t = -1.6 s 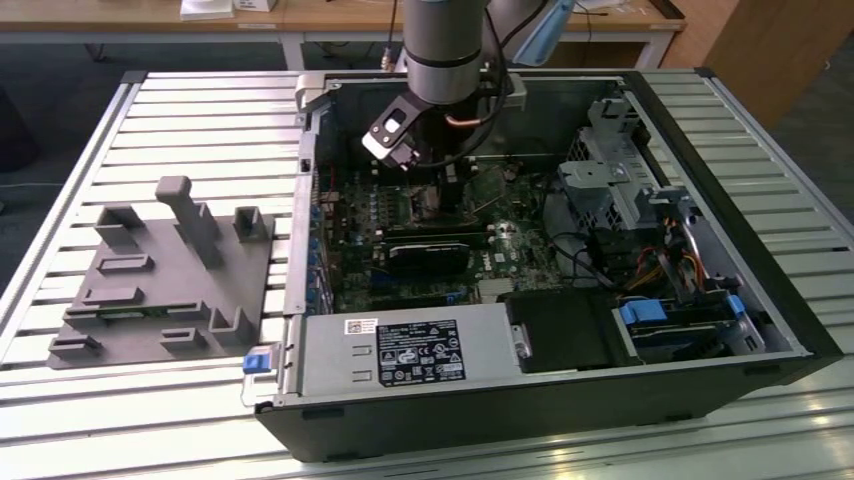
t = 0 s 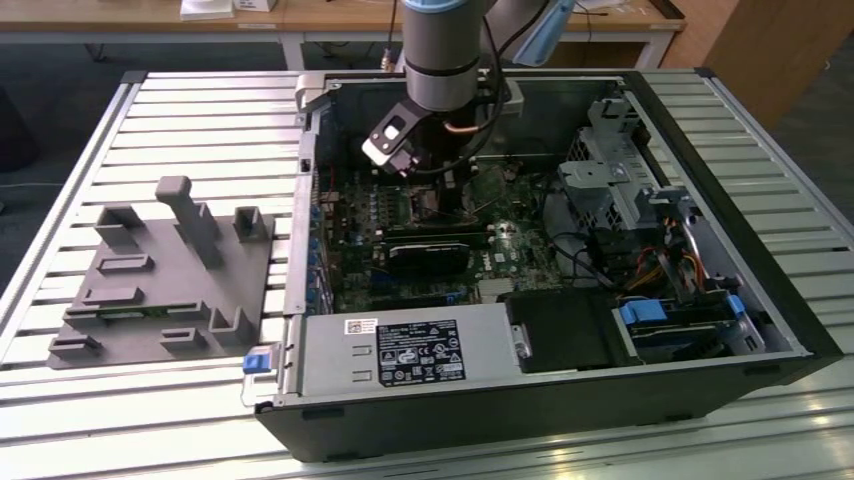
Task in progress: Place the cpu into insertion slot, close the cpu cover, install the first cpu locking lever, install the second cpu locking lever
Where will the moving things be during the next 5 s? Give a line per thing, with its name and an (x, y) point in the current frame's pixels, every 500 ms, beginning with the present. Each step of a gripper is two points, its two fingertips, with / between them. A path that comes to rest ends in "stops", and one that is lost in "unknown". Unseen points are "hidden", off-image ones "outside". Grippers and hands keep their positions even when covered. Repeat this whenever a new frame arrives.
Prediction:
gripper: (445, 223)/(440, 200) (444, 224)/(440, 200) (444, 224)/(439, 200) (444, 224)/(439, 200) (444, 224)/(439, 200) (444, 224)/(439, 200) (444, 225)/(439, 198) (444, 224)/(439, 197) (444, 219)/(439, 194) (443, 212)/(441, 198) (442, 206)/(441, 203)

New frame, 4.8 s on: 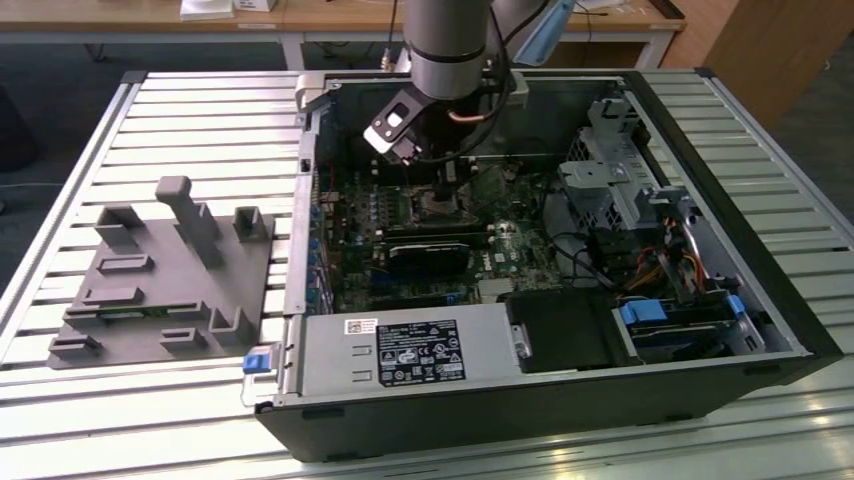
gripper: (442, 208)/(441, 201) (442, 203)/(442, 203) (442, 203)/(442, 202) (442, 202)/(442, 201) (442, 202)/(442, 201) (442, 199)/(442, 199) (442, 196)/(442, 195) (443, 189)/(443, 189) (444, 180)/(444, 179) stops

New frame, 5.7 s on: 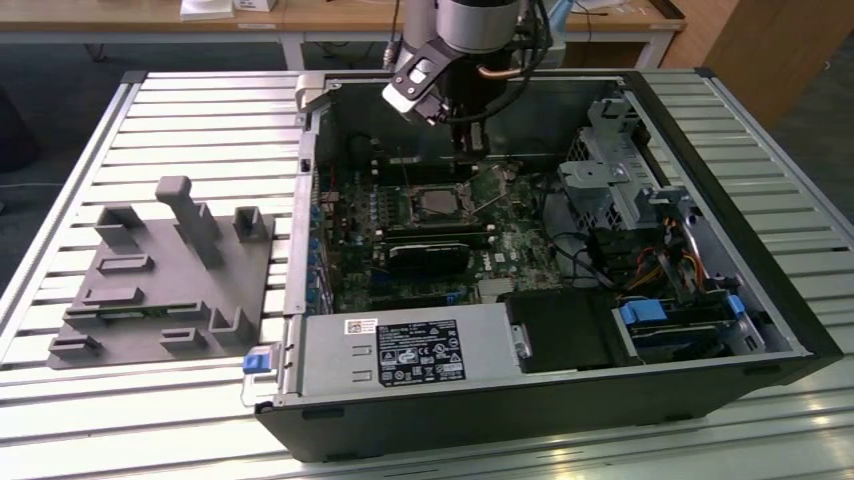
gripper: (460, 181)/(460, 181) (465, 182)/(464, 182) (470, 182)/(470, 182) (476, 181)/(476, 181) (481, 181)/(481, 180) (484, 181)/(484, 181) (489, 182)/(489, 181) (493, 182)/(493, 181) (496, 182)/(496, 181) stops

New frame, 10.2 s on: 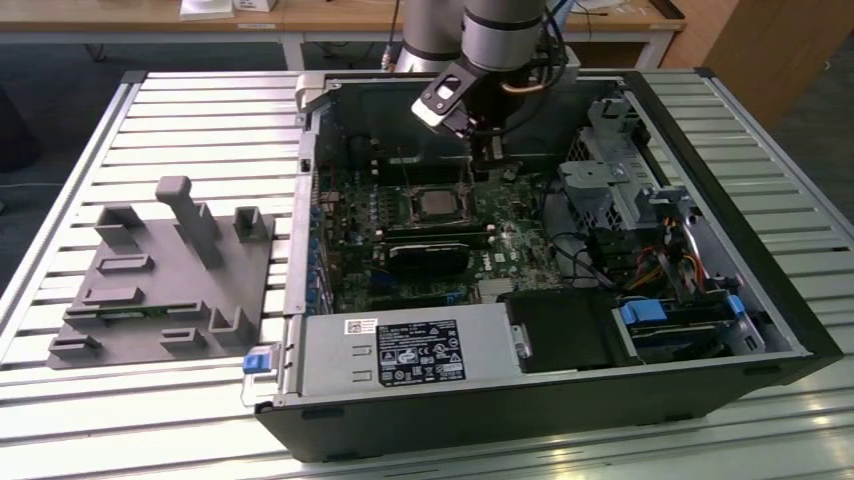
metal CPU socket cover: (466, 183) (457, 188) (449, 193) (441, 198) stops
gripper: (478, 187)/(478, 187) (472, 188)/(472, 187) (471, 190)/(471, 190) (464, 192)/(464, 192) (461, 193)/(461, 193) (459, 195)/(459, 195) (457, 196)/(457, 196) (453, 197)/(453, 196) (451, 198)/(451, 198) (448, 200)/(448, 200) (444, 202)/(444, 201)

